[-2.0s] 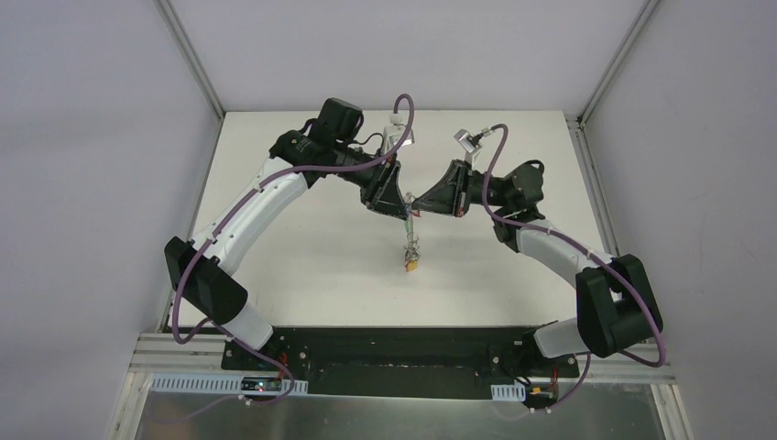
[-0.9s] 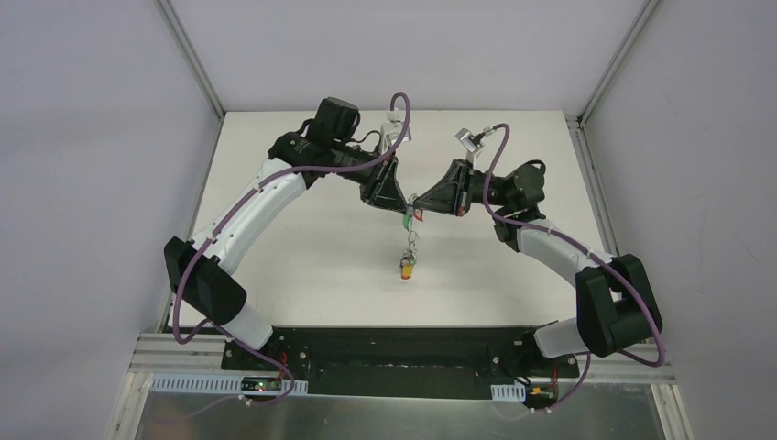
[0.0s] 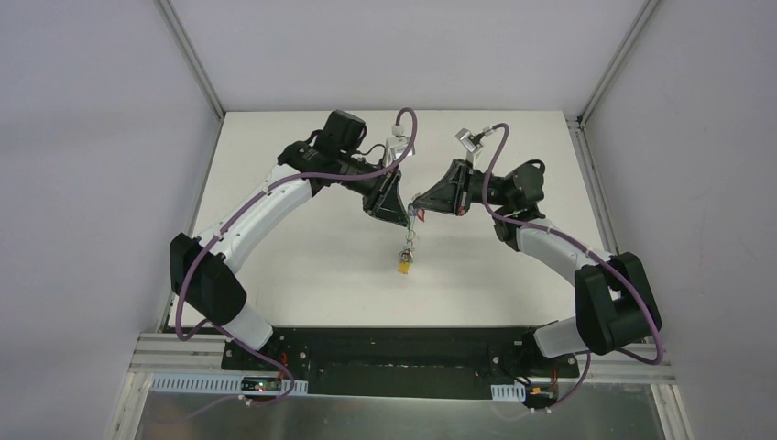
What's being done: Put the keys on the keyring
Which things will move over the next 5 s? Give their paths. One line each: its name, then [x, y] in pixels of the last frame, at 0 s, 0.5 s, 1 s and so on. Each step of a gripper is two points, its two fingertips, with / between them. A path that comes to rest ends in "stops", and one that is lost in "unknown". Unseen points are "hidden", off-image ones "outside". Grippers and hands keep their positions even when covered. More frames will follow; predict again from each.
large metal keyring with tagged keys: [409, 238] [410, 236] [410, 234] [409, 235] [406, 244] [405, 255] [405, 249] stops
key with red tag: [420, 213] [419, 212] [418, 212] [417, 212] [412, 217] [410, 229] [411, 232] [412, 231] [412, 224] stops
robot's left gripper: [409, 215]/[410, 221] [410, 207]/[412, 215] [414, 206]/[415, 209] [412, 207]/[413, 209] [405, 226]/[406, 227] [405, 228]/[406, 229] [405, 229]/[406, 230] [400, 227]/[402, 235] [403, 215]/[404, 226] stops
robot's right gripper: [414, 201]/[414, 201] [414, 201]/[414, 201] [414, 201]/[414, 201] [414, 201]/[414, 201] [415, 211]/[414, 206] [409, 225]/[408, 221] [406, 227]/[406, 227] [407, 224]/[407, 224] [408, 217]/[408, 217] stops

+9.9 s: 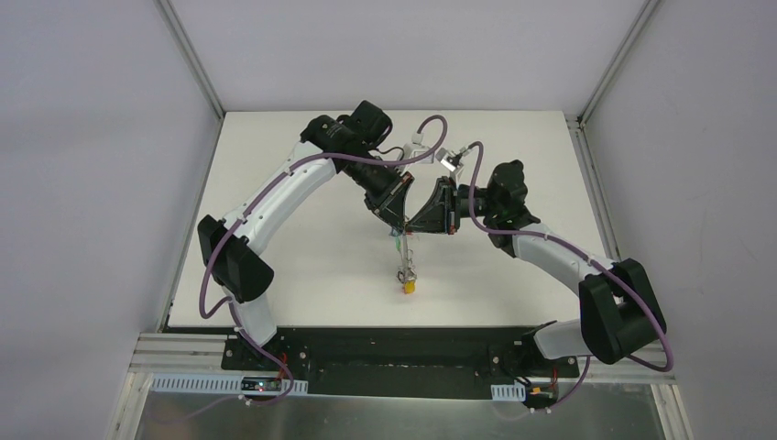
robot's left gripper: [405, 228]/[406, 229] [399, 227]/[401, 235] [400, 222]/[403, 231] [403, 227]/[404, 229] [404, 227]/[405, 229] [405, 225]/[408, 232] [402, 210]/[407, 218] [408, 214]/[412, 220] [411, 216]/[412, 218] [408, 218]/[409, 219] [408, 227]/[409, 229]

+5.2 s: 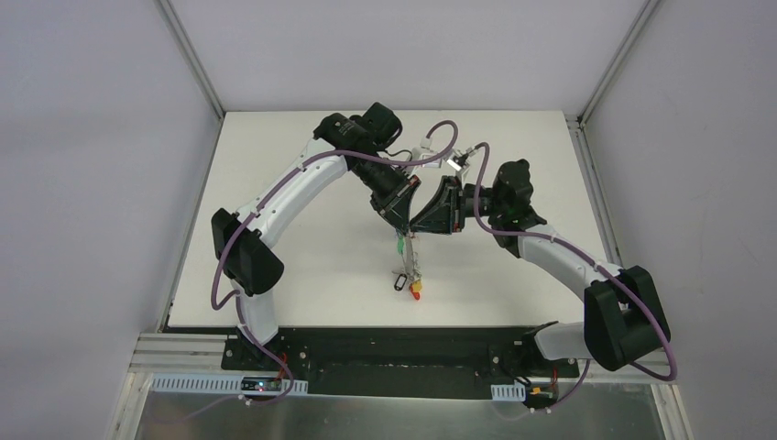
large metal keyring with tagged keys: [409, 258] [409, 258] [408, 254] [407, 246] [409, 242] [407, 250] [404, 257] [403, 257] [403, 255] [409, 238] [410, 239]
robot's left gripper: [408, 230]/[409, 232] [409, 231]/[409, 232] [408, 228]/[410, 232] [407, 212]/[410, 217] [412, 214]/[413, 215] [408, 218]/[409, 219] [406, 232]/[407, 233] [406, 232]/[407, 233] [406, 233]/[407, 235] [405, 220]/[407, 228] [408, 219]/[409, 224]

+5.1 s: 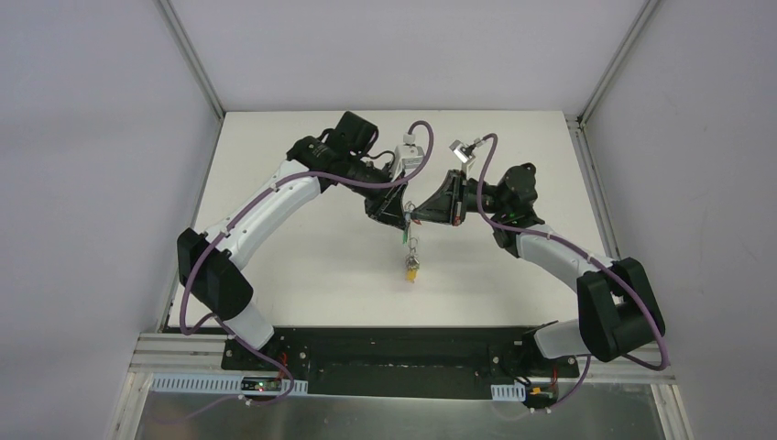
large metal keyring with tagged keys: [410, 239] [410, 233] [414, 233] [416, 230] [415, 229] [411, 231] [405, 230] [388, 225] [406, 208] [420, 223] [424, 225]
key with red tag: [415, 220] [415, 215] [415, 212] [415, 208] [415, 208] [417, 212] [414, 216] [405, 221] [420, 204] [426, 250] [442, 257]
robot's left gripper: [407, 221]/[408, 226] [408, 219]/[408, 222] [409, 217]/[409, 219] [409, 213]/[410, 215] [409, 212]/[410, 214] [405, 211]/[406, 212] [395, 209]/[396, 211] [389, 200]/[390, 202] [404, 190]/[405, 192] [439, 229]/[440, 230] [456, 238]/[458, 239]
robot's right gripper: [411, 212]/[411, 212] [412, 206]/[412, 206] [412, 204]/[412, 204] [412, 201]/[412, 201] [414, 200]/[414, 200] [414, 205]/[414, 205] [415, 208]/[415, 206] [442, 190]/[445, 188] [462, 180]/[466, 178] [504, 173]/[509, 174] [505, 188]/[510, 190]

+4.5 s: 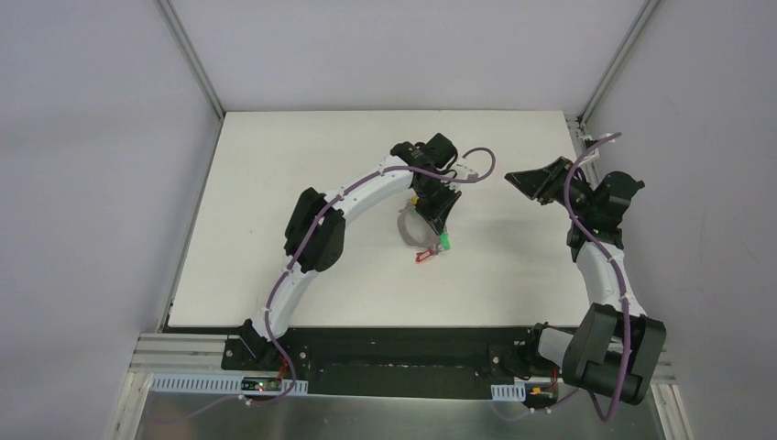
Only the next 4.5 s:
key with red tag: [426, 254] [443, 257] stops
robot's left gripper: [440, 231]/[441, 232] [457, 239]/[459, 240] [452, 240]/[470, 245] [441, 219]/[465, 235] [348, 175]/[378, 196] [275, 181]/[314, 198] [247, 198]/[289, 207] [254, 198]/[295, 204] stops
robot's right gripper: [506, 174]/[511, 175] [505, 189]/[510, 191] [504, 194]/[510, 195] [503, 195]/[510, 195] [494, 190]/[510, 186] [479, 193]/[497, 180] [478, 192]/[496, 181] [496, 177]/[523, 173] [493, 188]/[519, 184] [499, 189]/[525, 185]

